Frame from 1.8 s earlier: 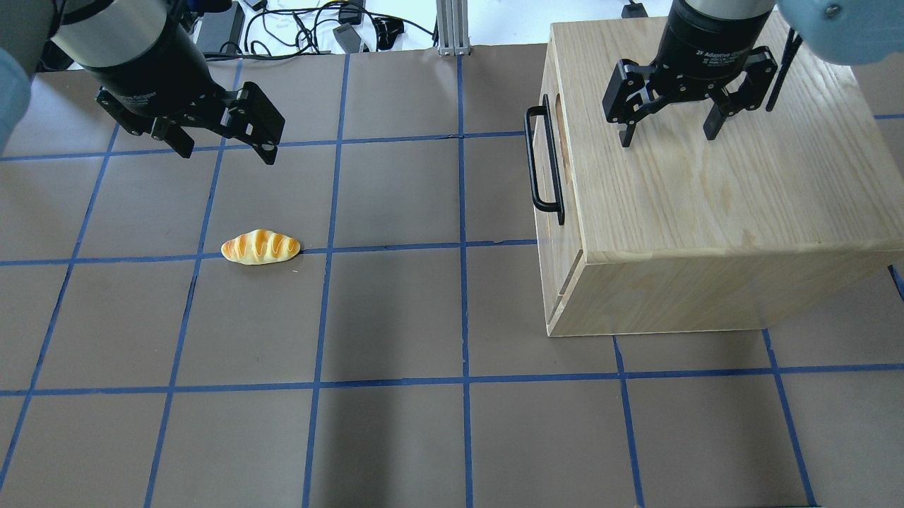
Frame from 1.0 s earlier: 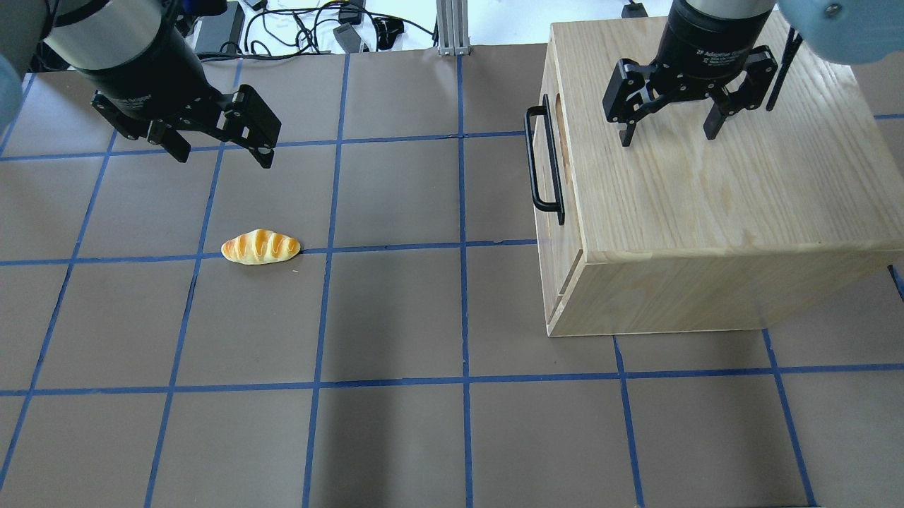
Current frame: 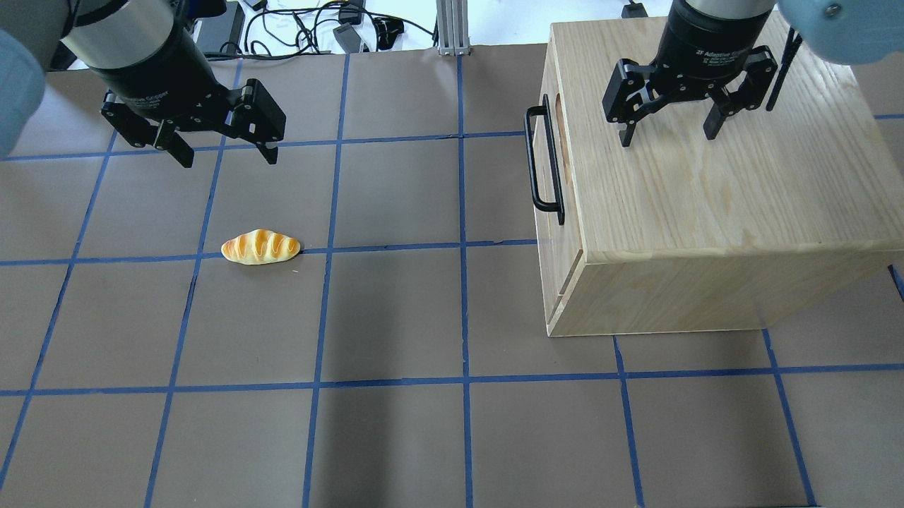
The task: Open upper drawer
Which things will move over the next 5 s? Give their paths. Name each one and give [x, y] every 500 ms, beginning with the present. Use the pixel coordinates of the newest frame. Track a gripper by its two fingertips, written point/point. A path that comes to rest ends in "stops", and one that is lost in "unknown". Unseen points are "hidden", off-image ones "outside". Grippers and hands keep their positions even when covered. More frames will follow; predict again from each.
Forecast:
wooden upper drawer with black handle: [692, 164] [692, 164] [692, 164] [692, 164] [692, 164] [692, 164] [692, 164] [686, 164] [679, 164] [669, 164] [651, 165]
left gripper: [188, 167]/[273, 162] [190, 167]/[274, 162] [260, 164]/[332, 146] [381, 160]/[444, 134] [456, 163]/[516, 131] [475, 170]/[535, 138] [487, 178]/[548, 145] [478, 179]/[538, 151] [468, 181]/[529, 157] [456, 182]/[517, 161] [435, 181]/[497, 163]

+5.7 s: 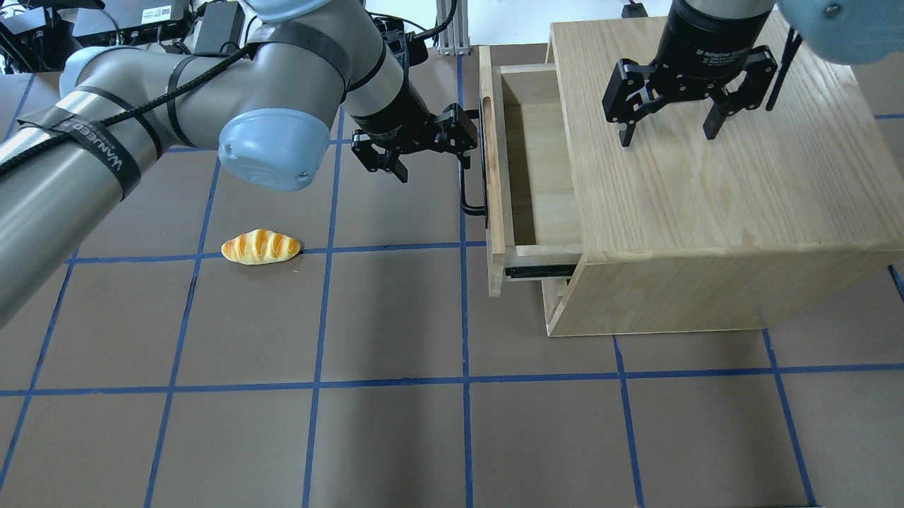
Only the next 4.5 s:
wooden upper drawer with black handle: [624, 167] [613, 167] [598, 167] [584, 168] [572, 168] [560, 168] [547, 169] stops
left gripper: [405, 181]/[468, 167] [395, 184]/[457, 170] [379, 179]/[441, 165] [366, 179]/[428, 165] [356, 179]/[417, 164] [342, 179]/[404, 164] [323, 178]/[385, 161] [305, 174]/[366, 155] [203, 161]/[278, 153] [153, 161]/[238, 155]

